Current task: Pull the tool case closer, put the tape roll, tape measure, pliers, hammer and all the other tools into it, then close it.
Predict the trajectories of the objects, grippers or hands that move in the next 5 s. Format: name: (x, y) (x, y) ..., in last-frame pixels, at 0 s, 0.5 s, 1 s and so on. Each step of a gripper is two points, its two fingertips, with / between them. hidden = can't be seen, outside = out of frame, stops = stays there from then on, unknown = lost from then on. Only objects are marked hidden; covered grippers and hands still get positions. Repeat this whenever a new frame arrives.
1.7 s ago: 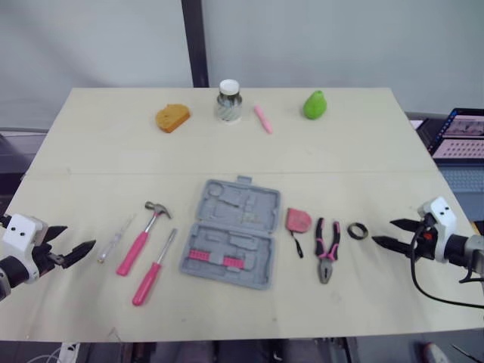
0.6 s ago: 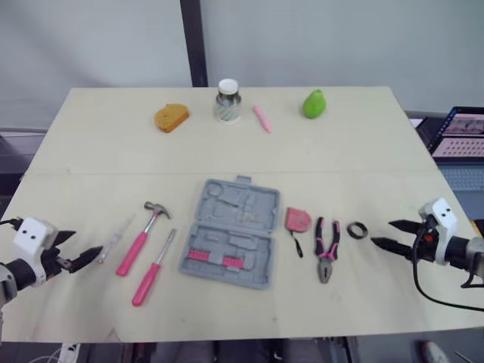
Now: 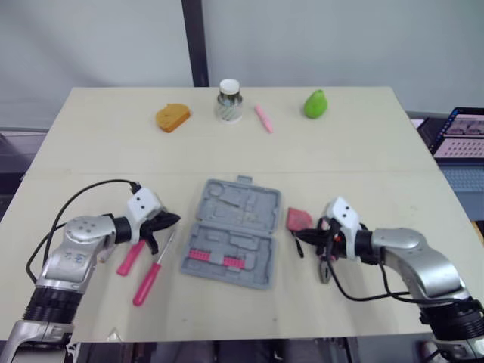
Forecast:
grey tool case: (233, 233) (236, 234) (239, 239) (237, 260) (235, 281) (234, 291) (233, 294) (232, 297) stops
left gripper: (179, 216)/(181, 219) (194, 218)/(195, 220) (205, 223)/(206, 226) (200, 247)/(201, 249) (195, 271)/(196, 273) (192, 282)/(194, 284) (192, 285)/(193, 287) (191, 288)/(192, 290) (190, 289)/(192, 291) (190, 291)/(191, 293) (184, 287)/(185, 289)
right gripper: (296, 232)/(295, 234) (287, 234)/(285, 236) (279, 239)/(277, 241) (278, 256)/(276, 258) (276, 273)/(275, 275) (276, 282)/(274, 283) (275, 285)/(273, 286) (274, 288)/(272, 289) (274, 289)/(273, 291) (275, 290)/(273, 292) (287, 284)/(285, 287)

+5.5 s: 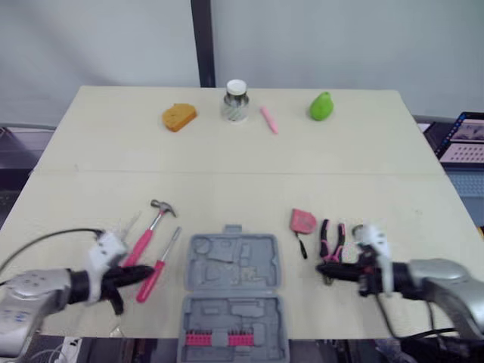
black tape roll: (362, 233) (357, 230) (358, 230) (359, 231) (362, 232) (363, 232) (336, 234) (269, 240) (219, 243) (194, 244) (192, 245)
left gripper: (153, 268)/(155, 271) (29, 265)/(60, 268) (109, 236)/(132, 252) (238, 213)/(247, 248) (261, 217)/(268, 255) (262, 216)/(269, 255) (241, 227)/(250, 263) (184, 253)/(203, 285) (150, 267)/(174, 296) (147, 264)/(175, 290) (144, 260)/(173, 283)
right gripper: (318, 266)/(316, 268) (430, 228)/(408, 237) (395, 222)/(380, 237) (357, 226)/(353, 238) (359, 230)/(353, 240) (360, 232)/(356, 240) (333, 236)/(331, 241) (266, 241)/(264, 247) (217, 244)/(215, 250) (193, 245)/(191, 250) (191, 246)/(189, 250)

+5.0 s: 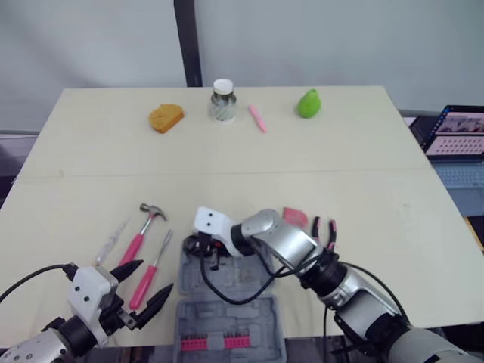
left gripper: (144, 260)/(173, 283) (143, 259)/(173, 282) (143, 259)/(174, 282) (145, 259)/(175, 282) (146, 258)/(176, 281) (146, 257)/(176, 279) (147, 256)/(177, 278) (149, 255)/(178, 277) (151, 250)/(180, 273) (134, 240)/(162, 260) (76, 244)/(107, 259)
right gripper: (191, 246)/(189, 250) (190, 248)/(188, 252) (190, 249)/(189, 253) (187, 247)/(185, 253) (185, 245)/(183, 253) (185, 245)/(183, 253) (185, 244)/(183, 252) (185, 245)/(185, 252) (184, 244)/(183, 251) (225, 223)/(223, 232) (324, 218)/(313, 232)

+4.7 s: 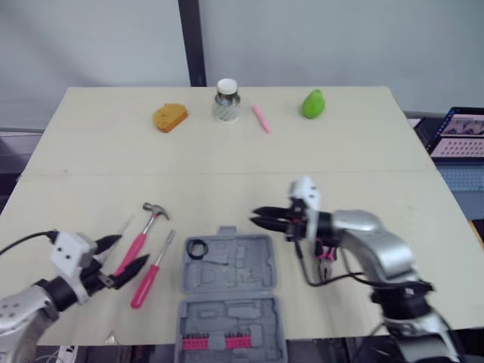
pink tape measure: hidden (295, 221) (295, 221) (297, 221) (297, 221) (298, 221) (299, 221) (298, 221) (296, 232) (293, 255) (293, 281)
left gripper: (122, 235)/(150, 254) (45, 250)/(79, 262) (26, 257)/(63, 266) (102, 234)/(129, 252) (204, 222)/(216, 256) (239, 224)/(246, 263) (244, 225)/(253, 263) (244, 225)/(253, 263) (241, 234)/(248, 275) (234, 251)/(238, 292) (232, 268)/(232, 312)
right gripper: (253, 211)/(250, 219) (372, 222)/(355, 240) (388, 232)/(369, 248) (362, 227)/(345, 244) (312, 235)/(299, 246) (300, 235)/(286, 244) (296, 234)/(285, 245) (293, 236)/(289, 242) (296, 251)/(294, 256) (296, 277)/(293, 281) (296, 304)/(293, 307)

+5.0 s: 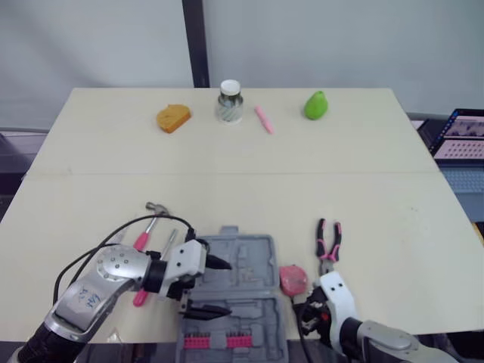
pink tape measure: (293, 281) (294, 289) (295, 289) (295, 289) (295, 289) (289, 277) (281, 261) (270, 250) (266, 247) (257, 248) (255, 249)
left gripper: (232, 268)/(232, 312) (229, 269)/(229, 314) (229, 267)/(230, 315) (230, 265)/(235, 312) (230, 265)/(236, 311) (222, 262)/(232, 305) (213, 258)/(226, 298) (206, 255)/(222, 291) (209, 253)/(226, 289) (204, 250)/(223, 284) (205, 250)/(223, 285)
right gripper: (296, 304)/(293, 307) (302, 309)/(296, 313) (309, 275)/(313, 311) (293, 268)/(302, 308) (289, 270)/(298, 308) (285, 259)/(291, 295) (278, 244)/(281, 278) (267, 233)/(268, 265) (262, 232)/(264, 262) (253, 233)/(255, 263) (252, 233)/(255, 263)

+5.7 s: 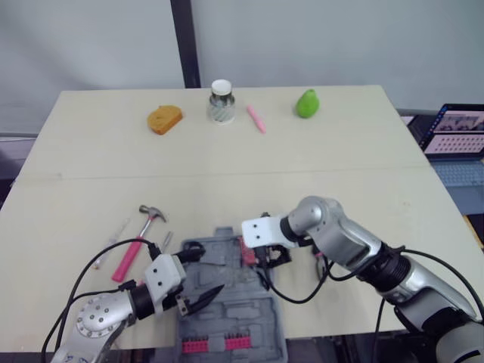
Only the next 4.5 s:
right gripper: (250, 232)/(253, 265) (244, 222)/(248, 257) (244, 227)/(244, 250) (247, 241)/(247, 248) (247, 236)/(247, 255) (246, 240)/(247, 249) (246, 242)/(247, 247) stops

